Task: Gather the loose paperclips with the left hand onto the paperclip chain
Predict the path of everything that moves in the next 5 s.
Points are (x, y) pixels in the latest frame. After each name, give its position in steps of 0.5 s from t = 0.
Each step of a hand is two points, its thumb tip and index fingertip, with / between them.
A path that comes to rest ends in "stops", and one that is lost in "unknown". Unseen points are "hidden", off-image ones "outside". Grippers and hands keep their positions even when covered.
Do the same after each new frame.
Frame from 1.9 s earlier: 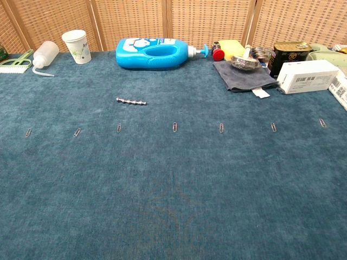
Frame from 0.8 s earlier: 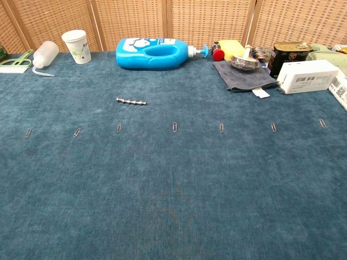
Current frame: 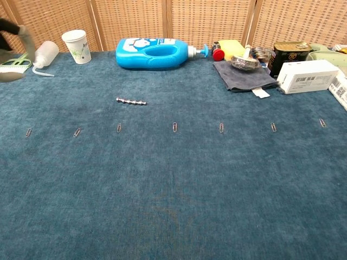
five-fingered robot hand: (23, 76)/(32, 59) (90, 71)/(96, 64) (117, 81)/(124, 71) (127, 89)/(131, 82) (133, 97)/(136, 90) (139, 101)/(142, 96) (145, 103)/(146, 97) (143, 103)/(145, 98) (140, 102)/(142, 97) (138, 104)/(140, 99) (137, 103)/(139, 98)

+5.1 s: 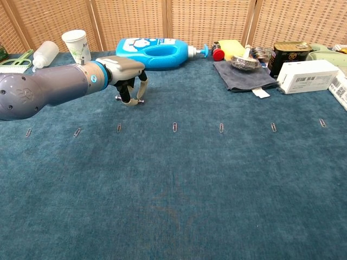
silver beaded magnetic rod: (130, 100) (130, 99) (130, 100) (130, 99) (129, 95) (118, 79) (54, 87) (26, 107) (29, 123) (35, 118) (42, 98)
metal paperclip: (28, 132) (28, 132) (28, 132) (28, 132) (28, 132) (28, 132) (28, 132) (28, 132) (28, 132) (29, 122) (29, 101)
five-fingered robot hand: (137, 102)/(139, 98) (137, 103)/(141, 98) (137, 103)/(140, 99) (136, 105)/(138, 100) (134, 100)/(136, 96) (121, 84)/(123, 80) (61, 91)/(63, 86) (34, 110)/(37, 105) (36, 126)/(38, 121) (43, 121)/(45, 115) (51, 101)/(53, 96)

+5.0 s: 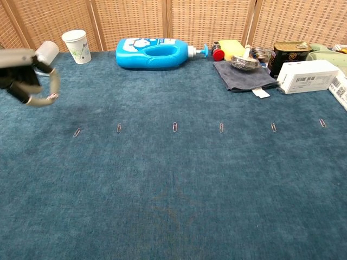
silver beaded magnetic rod: (42, 98) (99, 108) (123, 121) (127, 113) (113, 97) (124, 94) (127, 87) (123, 85) (137, 91) (172, 111) (186, 120)
metal paperclip: (29, 101) (87, 110) (115, 120) (120, 111) (109, 95) (118, 92) (120, 85) (117, 83) (130, 89) (164, 110) (178, 119)
metal paperclip: (119, 128) (119, 128) (119, 128) hidden hidden hidden hidden hidden hidden (159, 116) (172, 124)
five-fingered robot hand: (51, 101)/(53, 96) (106, 111)/(108, 106) (129, 125)/(132, 120) (134, 117)/(136, 112) (120, 101)/(123, 96) (130, 98)/(133, 93) (133, 92)/(135, 86) (129, 90)/(132, 84) (143, 96)/(145, 90) (178, 116)/(180, 111) (190, 125)/(192, 120)

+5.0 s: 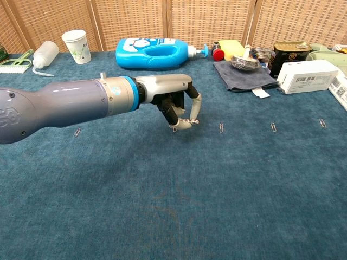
silver beaded magnetic rod: (186, 120) (183, 119) (141, 99) (83, 106) (76, 119) (82, 122) (99, 94) (119, 79) (138, 93) (140, 98) (140, 99)
metal paperclip: (178, 119) (176, 117) (133, 97) (79, 103) (73, 117) (78, 120) (93, 91) hidden (134, 91) stops
metal paperclip: (77, 132) (77, 132) (77, 132) (77, 132) (77, 132) hidden hidden hidden (131, 95) stops
metal paperclip: (172, 125) (169, 123) hidden hidden hidden hidden hidden hidden (130, 94) stops
metal paperclip: (175, 127) hidden hidden hidden hidden hidden hidden hidden (131, 94) stops
five-fingered robot hand: (190, 125)/(192, 120) (188, 123)/(190, 118) (147, 104)/(149, 99) (89, 110)/(92, 105) (83, 124)/(86, 118) (89, 126)/(92, 121) (104, 97)/(107, 92) (124, 82)/(126, 77) (136, 84)/(145, 75) (97, 83)/(110, 62) outside

